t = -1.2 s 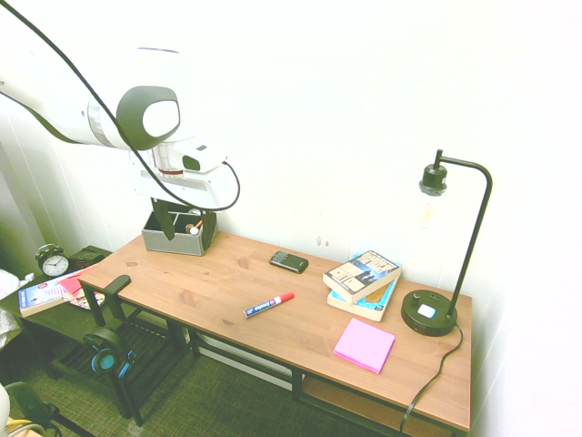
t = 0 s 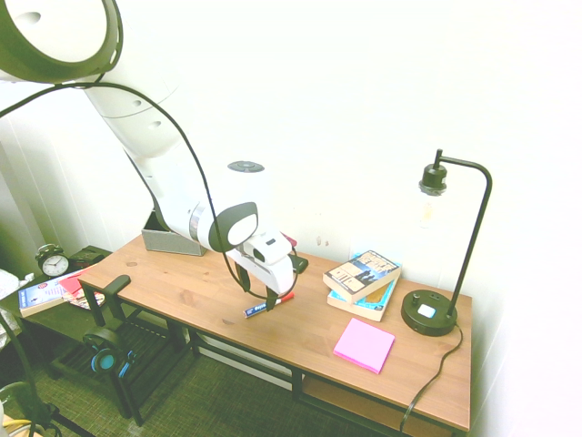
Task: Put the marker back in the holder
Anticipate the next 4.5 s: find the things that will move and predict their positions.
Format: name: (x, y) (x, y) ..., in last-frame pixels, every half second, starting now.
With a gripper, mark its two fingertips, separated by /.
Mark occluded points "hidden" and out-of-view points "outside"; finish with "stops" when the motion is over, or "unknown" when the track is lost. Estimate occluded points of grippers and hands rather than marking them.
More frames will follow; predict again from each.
marker with red cap: (268, 305) (268, 305) (269, 305) (254, 281) (207, 221) (164, 205) (159, 218) (155, 227) (156, 228) (155, 232)
gripper: (270, 307)/(248, 289) (270, 312)/(253, 297) (267, 311)/(257, 302) (264, 304)/(262, 302) (204, 222)/(202, 219) (156, 204)/(155, 202) (137, 218)/(137, 215) (147, 227)/(146, 225) (151, 225)/(150, 220) (175, 222)/(164, 207)

